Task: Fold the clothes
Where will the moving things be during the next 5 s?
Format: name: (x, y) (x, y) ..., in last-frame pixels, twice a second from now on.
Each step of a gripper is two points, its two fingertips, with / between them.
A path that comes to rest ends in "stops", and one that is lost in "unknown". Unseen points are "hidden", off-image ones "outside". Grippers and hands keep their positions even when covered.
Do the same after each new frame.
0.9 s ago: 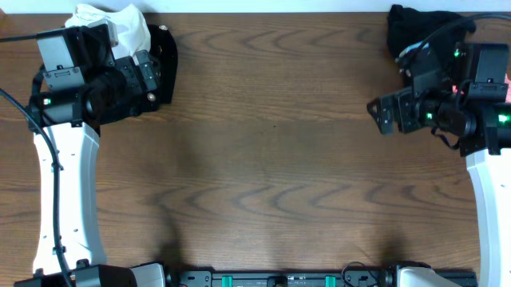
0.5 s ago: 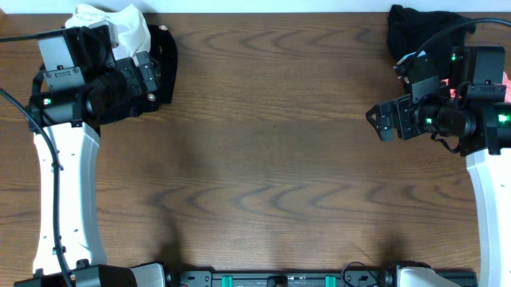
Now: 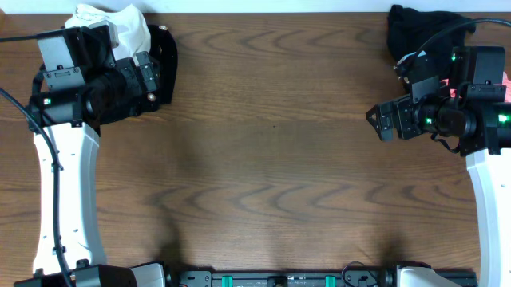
robot's left gripper: (120, 73)/(159, 66) (120, 73)/(159, 66) (120, 73)/(159, 66) (120, 73)/(159, 66) (120, 73)/(159, 66) (120, 73)/(159, 66) (120, 73)/(159, 66) (120, 74)/(159, 67) (120, 62)/(166, 69) (147, 128)/(191, 140) (158, 158)/(198, 169)
robot's right gripper: (367, 115)/(409, 100) (369, 115)/(412, 101) (374, 116)/(417, 101) (396, 113)/(459, 93) (363, 161)/(409, 147) (361, 166)/(406, 153) stops

